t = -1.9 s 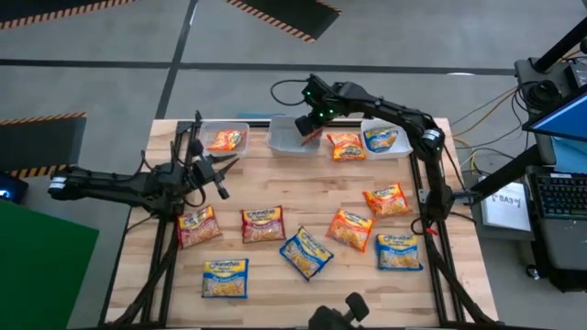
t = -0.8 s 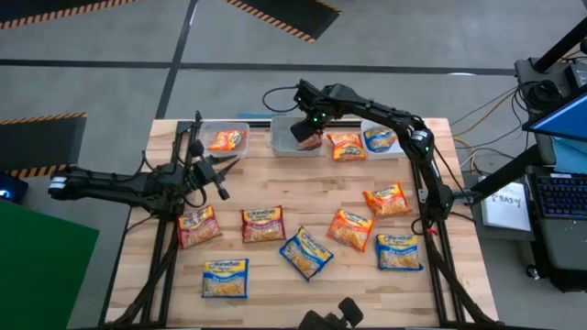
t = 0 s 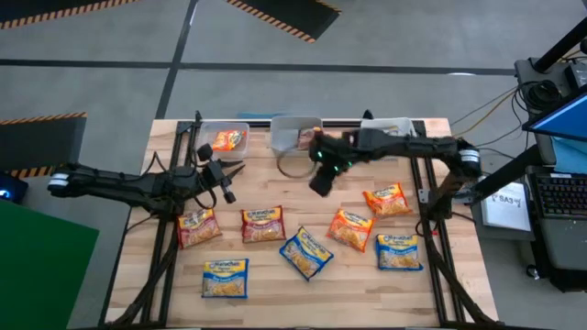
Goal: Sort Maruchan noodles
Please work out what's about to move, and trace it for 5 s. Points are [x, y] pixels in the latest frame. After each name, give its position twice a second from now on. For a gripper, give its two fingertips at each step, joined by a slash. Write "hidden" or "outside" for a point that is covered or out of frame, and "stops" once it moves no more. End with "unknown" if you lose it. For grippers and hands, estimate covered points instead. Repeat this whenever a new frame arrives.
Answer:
orange noodle packet: [350, 229] [350, 229] [349, 229] [336, 217] [328, 212] stops
robot's left gripper: [243, 162]/[244, 164] [245, 164]/[246, 166] [247, 169]/[248, 171] [254, 174]/[254, 177] [267, 179]/[268, 181] [287, 191]/[288, 193] [305, 201]/[306, 203] [312, 207]/[312, 209] stops
robot's right gripper: [319, 176]/[321, 172] [344, 227]/[345, 223] [351, 232]/[352, 229] [319, 199]/[319, 198] [338, 194]/[338, 194] [348, 200]/[348, 200] [349, 214]/[351, 211] [348, 208]/[358, 201] [343, 201]/[353, 195] [336, 205]/[345, 198] [325, 214]/[330, 208]

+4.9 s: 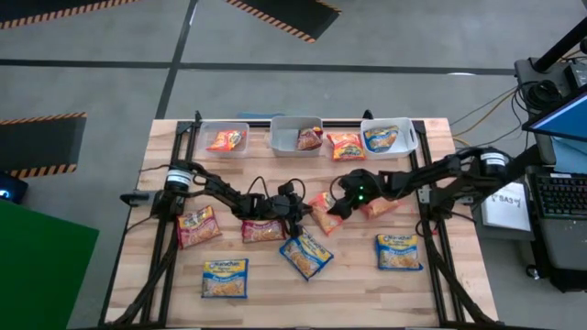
orange noodle packet: [327, 213] [324, 214] [322, 209] [310, 191] [306, 188] [304, 190] [303, 191] [304, 185] [282, 163] [235, 131] [223, 129]
robot's left gripper: [310, 209]/[311, 211] [311, 209]/[311, 211] [302, 199]/[303, 201] [283, 186]/[284, 189] [288, 177]/[291, 194] [295, 173]/[299, 188] [298, 180]/[300, 186] [298, 182]/[299, 182] [276, 158]/[277, 158] [222, 123]/[222, 123] [204, 121]/[204, 121]
robot's right gripper: [326, 213]/[333, 206] [322, 212]/[326, 208] [323, 206]/[323, 206] [317, 188]/[317, 187] [310, 191]/[310, 190] [309, 192]/[309, 190] [309, 192]/[309, 190] [310, 190]/[310, 183] [320, 168]/[323, 158] [324, 157]/[328, 148] [324, 155]/[328, 146]

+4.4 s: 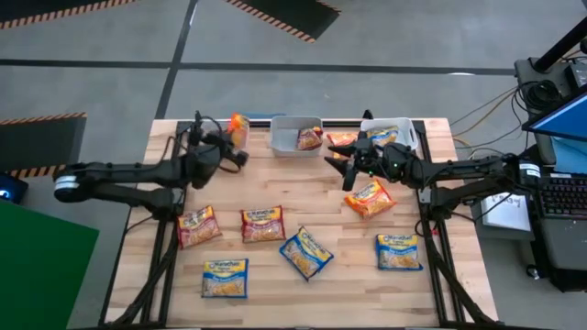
orange noodle packet: [238, 131] [225, 129] [213, 128] [207, 130] stops
robot's left gripper: [231, 128]/[231, 128] [207, 119]/[207, 119] [201, 124]/[201, 124] [204, 128]/[204, 128] [207, 132]/[207, 132] [203, 125]/[207, 127] [234, 141]/[238, 145] [252, 209]/[252, 213] [249, 227]/[249, 230] [250, 229]/[250, 231] [249, 237]/[249, 239]
robot's right gripper: [325, 156]/[328, 148] [324, 155]/[328, 146] [324, 154]/[328, 146] [324, 154]/[328, 146] [324, 155]/[328, 146] [324, 155]/[328, 146] [324, 157]/[328, 149] [323, 175]/[326, 169] [304, 190]/[308, 184] [288, 196]/[294, 187] [275, 211]/[277, 198]

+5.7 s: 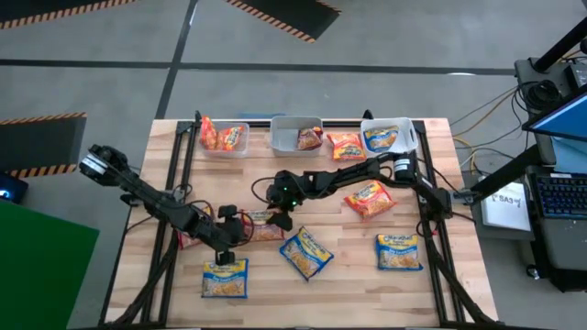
dark red noodle packet: [262, 225] [261, 225] [265, 220] [283, 140] [288, 124] [293, 122] [293, 126] [291, 130] [291, 133] stops
robot's left gripper: [247, 237]/[247, 239] [247, 236]/[247, 238] [244, 224]/[244, 226] [237, 186]/[238, 188] [225, 163]/[226, 165] stops
robot's right gripper: [266, 222]/[266, 211] [266, 224]/[265, 220] [268, 218]/[268, 218] [284, 152]/[284, 152] [291, 130]/[292, 130] [299, 126]/[300, 126] [298, 130]/[298, 130] [296, 135]/[296, 135] [296, 137]/[296, 137] [294, 140]/[294, 139] [285, 142]/[289, 139]

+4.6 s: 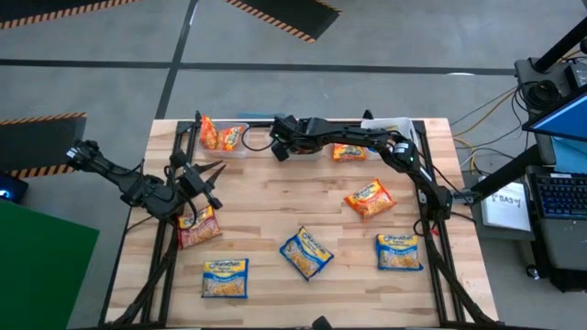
blue noodle packet: [306, 254] [306, 254] [306, 254] [306, 254] [306, 254] [306, 253] [306, 252] [306, 252] [306, 252] [306, 252] [304, 239]
robot's left gripper: [223, 161]/[225, 164] [223, 161]/[225, 164] [223, 161]/[225, 164] [225, 163]/[227, 166] [229, 166]/[231, 168] [236, 170]/[237, 172] [258, 210]/[258, 213] [281, 231]/[281, 234] [304, 242]/[303, 245] [305, 240]/[304, 242] [304, 235]/[304, 237]
robot's right gripper: [293, 140]/[295, 139] [279, 141]/[283, 139] [276, 133]/[276, 133] [278, 180]/[278, 180] [308, 249]/[308, 249] [301, 222]/[301, 222] [300, 197]/[300, 197] [311, 226]/[311, 226] [322, 219]/[322, 219] [321, 216]/[321, 216] [317, 215]/[317, 215]

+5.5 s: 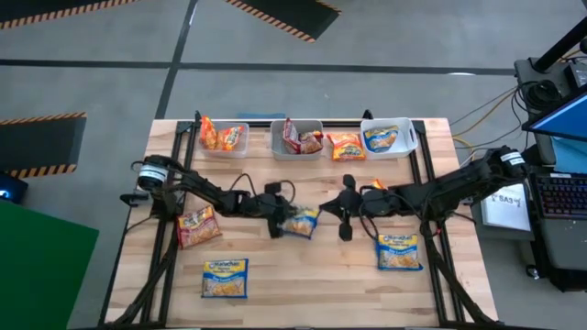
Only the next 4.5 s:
blue noodle packet: [299, 220] [296, 216] [296, 216] [295, 216] [293, 215] [290, 214] [288, 213] [286, 204] [295, 162] [365, 112]
robot's left gripper: [295, 210]/[295, 212] [285, 209]/[285, 211] [277, 218]/[277, 221] [283, 230]/[282, 232] [283, 228]/[282, 230] [283, 226]/[283, 228] [284, 225]/[284, 228] [280, 220]/[280, 223] [266, 199]/[266, 202] [253, 190]/[253, 193]
robot's right gripper: [319, 206]/[319, 206] [327, 197]/[327, 197] [324, 204]/[329, 201] [309, 212]/[317, 208] [302, 212]/[311, 206] [295, 211]/[302, 205] [294, 208]/[296, 206] [292, 202]/[292, 202] [299, 166]/[299, 166] [365, 121]/[365, 121]

